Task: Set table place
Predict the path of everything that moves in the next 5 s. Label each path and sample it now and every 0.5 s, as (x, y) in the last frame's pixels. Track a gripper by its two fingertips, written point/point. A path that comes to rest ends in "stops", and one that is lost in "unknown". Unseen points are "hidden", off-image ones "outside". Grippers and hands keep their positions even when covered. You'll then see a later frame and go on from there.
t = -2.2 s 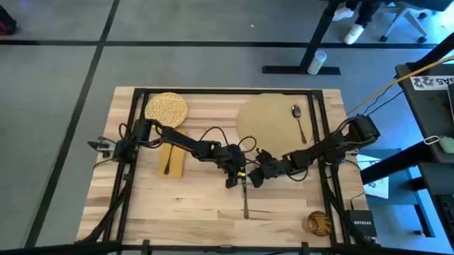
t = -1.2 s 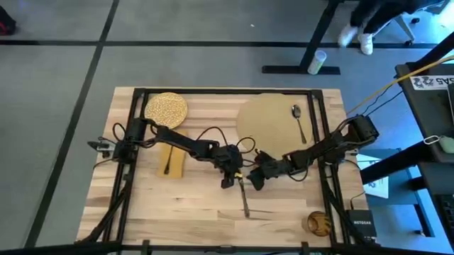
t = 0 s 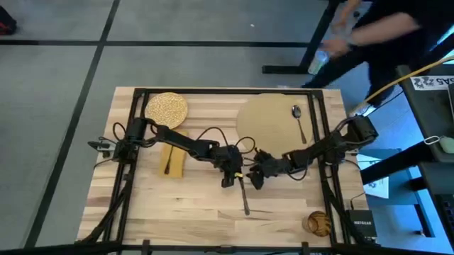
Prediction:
metal table knife: (243, 191) (243, 191) (243, 191) (243, 191) (243, 191) (243, 191) (243, 191) (244, 190) (245, 190) (247, 189) (256, 183)
right gripper: (245, 176)/(247, 179) (240, 172)/(242, 175) (236, 170)/(238, 173) (238, 174)/(239, 177) (237, 173)/(239, 176) (237, 172)/(238, 175) (236, 172)/(238, 175) (236, 172)/(238, 175) (236, 173)/(238, 174) (236, 173)/(238, 174) (240, 171)/(242, 172)

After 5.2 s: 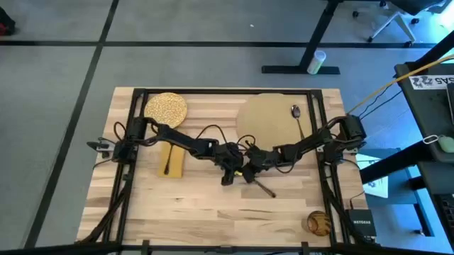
metal table knife: (256, 181) (258, 181) (267, 173) (277, 157) (284, 142) (290, 131) (291, 130) stops
left gripper: (243, 175)/(242, 174) (240, 176)/(240, 174) (238, 188)/(239, 183) (237, 191)/(238, 186) (236, 193)/(238, 188) (235, 195)/(237, 190) stops
right gripper: (240, 170)/(242, 171) (243, 169)/(244, 171) (251, 161)/(253, 163) (263, 145)/(264, 146) (273, 128)/(275, 129) (282, 117)/(283, 117) (285, 115)/(286, 115) (284, 115)/(286, 115) (284, 114)/(286, 114) (284, 114)/(287, 115) (285, 118)/(290, 120)

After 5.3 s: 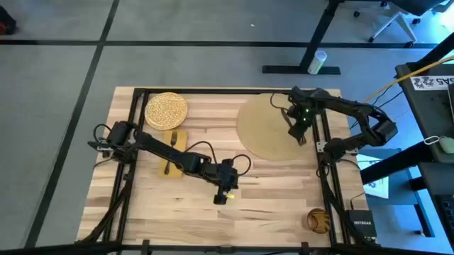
right gripper: (287, 123)/(294, 125) (287, 124)/(294, 127) (286, 123)/(293, 126) (285, 122)/(292, 125) (284, 121)/(290, 123) (282, 118)/(288, 120) (282, 118)/(288, 120) (281, 119)/(288, 121) (280, 121)/(286, 123) stops

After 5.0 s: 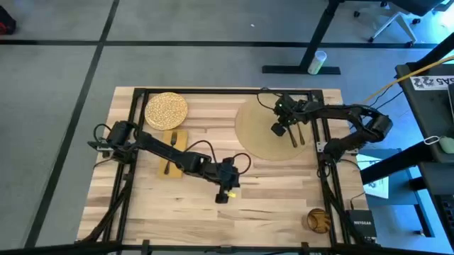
left gripper: (236, 196)/(237, 191) (236, 196)/(237, 191) (236, 196)/(237, 191) (236, 196)/(237, 191) (236, 197)/(237, 192) (236, 197)/(237, 192) (238, 193)/(238, 188) (244, 179)/(244, 175) (249, 168)/(249, 164) (250, 164)/(250, 162) (249, 168)/(248, 165)
right gripper: (279, 123)/(284, 125) (279, 122)/(285, 124) (279, 121)/(285, 123) (280, 120)/(285, 122) (280, 120)/(286, 122) (281, 119)/(287, 121) (278, 125)/(283, 128) (277, 135)/(281, 138) stops

